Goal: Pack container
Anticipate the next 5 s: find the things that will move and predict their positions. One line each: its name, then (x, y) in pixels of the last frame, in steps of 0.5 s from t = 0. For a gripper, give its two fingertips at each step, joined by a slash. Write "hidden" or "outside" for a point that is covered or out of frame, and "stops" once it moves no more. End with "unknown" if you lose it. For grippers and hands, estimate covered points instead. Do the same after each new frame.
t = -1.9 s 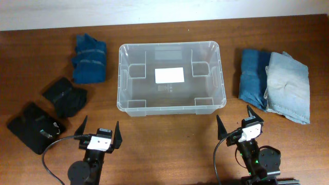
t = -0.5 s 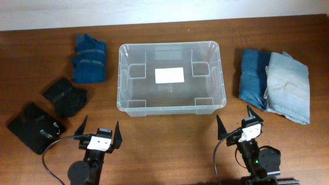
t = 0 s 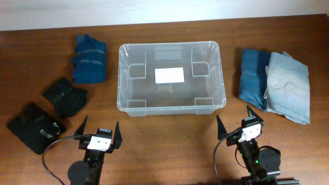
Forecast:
light blue folded jeans: (288, 87) (288, 87) (288, 87) (288, 87) (288, 87) (288, 87) (288, 87) (288, 87) (288, 87) (289, 87) (284, 78)
robot's right gripper: (218, 115)/(244, 107) (218, 115)/(244, 107) (218, 115)/(244, 107) (218, 115)/(244, 107) (219, 115)/(244, 108) (224, 112)/(250, 106) (234, 96)/(263, 94) (278, 75)/(307, 84) (262, 77)/(287, 82) (266, 84)/(280, 86) (275, 84)/(275, 84)

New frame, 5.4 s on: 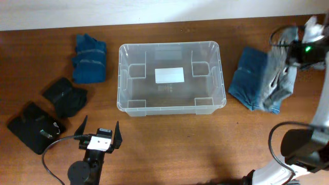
light blue folded jeans: (280, 71) (243, 45) (196, 48) (179, 64) (177, 70) (174, 76) (178, 78) (182, 78) (191, 80) stops
robot's right gripper: (288, 58)/(288, 58) (251, 13)/(251, 13) (199, 33)/(199, 33) (174, 54)/(174, 54) (182, 64)/(182, 64) (177, 58)/(178, 58) (166, 65)/(166, 65) (186, 68)/(193, 68) (208, 66)/(226, 65) (280, 60)/(298, 71) (277, 84)/(289, 94)

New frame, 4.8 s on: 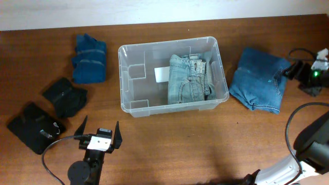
dark blue folded jeans: (259, 80) (256, 77) (253, 74) (250, 71) (232, 50) (211, 39) (187, 63) (187, 71) (193, 77) stops
robot's right gripper: (282, 74)/(296, 85) (268, 88)/(279, 97) (271, 91)/(273, 94) (261, 81)/(261, 81) (253, 31)/(253, 31) (215, 40)/(216, 40) (187, 64)/(187, 64) (197, 71)/(205, 72) (214, 64)/(215, 64) (205, 92)/(206, 92) (206, 92)/(206, 92)

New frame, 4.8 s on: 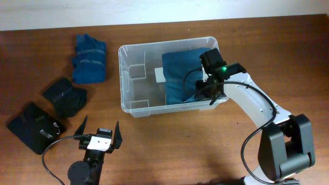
blue taped cloth bundle: (89, 60) (89, 60) (89, 60) (89, 60) (89, 60) (89, 60) (89, 60) (87, 64) (111, 45) (144, 62) (149, 75)
robot's left gripper: (88, 116)/(116, 121) (88, 116)/(116, 121) (82, 117)/(111, 119) (79, 101)/(111, 108) (75, 36)/(106, 46) (71, 45)/(96, 48) (84, 64)/(98, 63) (88, 68)/(90, 68) (102, 39)/(105, 38) (145, 61)/(149, 61) (138, 72)/(155, 71)
robot's right gripper: (205, 94)/(205, 94) (209, 65)/(225, 65) (276, 54)/(303, 66) (295, 58)/(321, 74) stops

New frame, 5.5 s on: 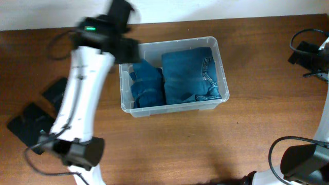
small black cloth bundle: (66, 98) (66, 98) (66, 98) (66, 98) (69, 78) (107, 68) (141, 68) (162, 72) (184, 76) stops
robot's left gripper: (104, 59)/(133, 56) (55, 85)/(80, 72) (70, 101)/(90, 88) (78, 102)/(78, 102) (70, 81)/(71, 81) (109, 64)/(110, 64) (152, 60)/(153, 61) (171, 69)/(187, 79) (105, 55)/(134, 56) (48, 88)/(73, 73) (43, 116)/(64, 100)

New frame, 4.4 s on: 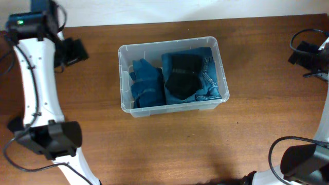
black garment with white logo: (36, 128) (36, 128) (36, 128) (37, 128) (48, 120) (83, 73) (130, 62) (145, 71) (146, 75) stops
robot's left gripper: (55, 75)/(82, 62) (40, 109)/(62, 92) (34, 128)/(55, 111) (41, 130)/(52, 121) (54, 122)/(55, 121) (76, 64)/(77, 64) (134, 60)/(135, 60) (132, 66)/(147, 67) (125, 59)/(154, 58) (99, 68)/(132, 68) (90, 68)/(125, 68)

